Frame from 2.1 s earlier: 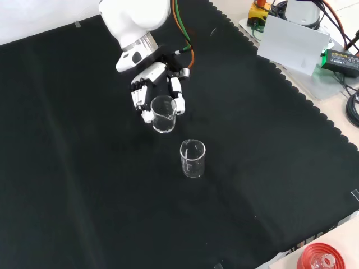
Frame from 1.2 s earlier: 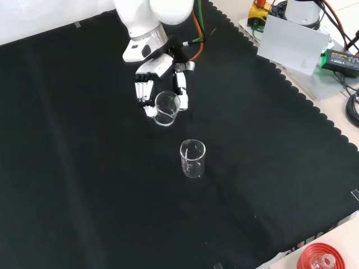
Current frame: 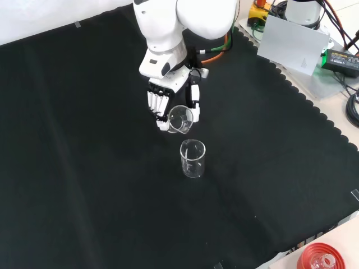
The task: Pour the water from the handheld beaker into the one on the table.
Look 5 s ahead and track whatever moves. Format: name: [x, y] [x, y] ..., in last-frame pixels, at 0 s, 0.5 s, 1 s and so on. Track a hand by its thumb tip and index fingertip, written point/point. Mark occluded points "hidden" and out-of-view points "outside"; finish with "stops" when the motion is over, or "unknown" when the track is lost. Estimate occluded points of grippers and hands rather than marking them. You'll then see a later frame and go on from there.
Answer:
clear glass beaker: [179, 120] [180, 122] [180, 124] [181, 125] [181, 125] [183, 124] [184, 124] stops
white five-fingered robot hand: [195, 119]/[165, 128] [194, 121]/[166, 131] [194, 123]/[167, 133] [194, 124]/[167, 135] [194, 124]/[168, 134] [196, 122]/[170, 133] [198, 122]/[171, 134] stops

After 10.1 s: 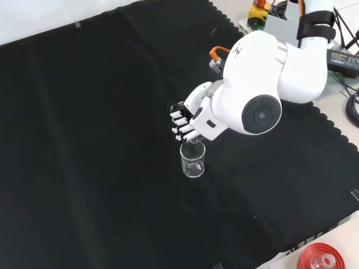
clear glass beaker: [188, 122] [188, 124] [188, 124] [187, 125] [187, 125] [187, 125] [188, 126] [187, 126] [186, 124] [186, 120] [184, 115]
white five-fingered robot hand: [200, 117]/[177, 133] [200, 118]/[178, 134] [200, 119]/[177, 135] [199, 119]/[176, 135] [199, 119]/[176, 136] [199, 120]/[177, 136] [200, 121]/[177, 137] [199, 120]/[177, 136] [198, 119]/[176, 135] [198, 116]/[174, 131] [198, 111]/[171, 126]

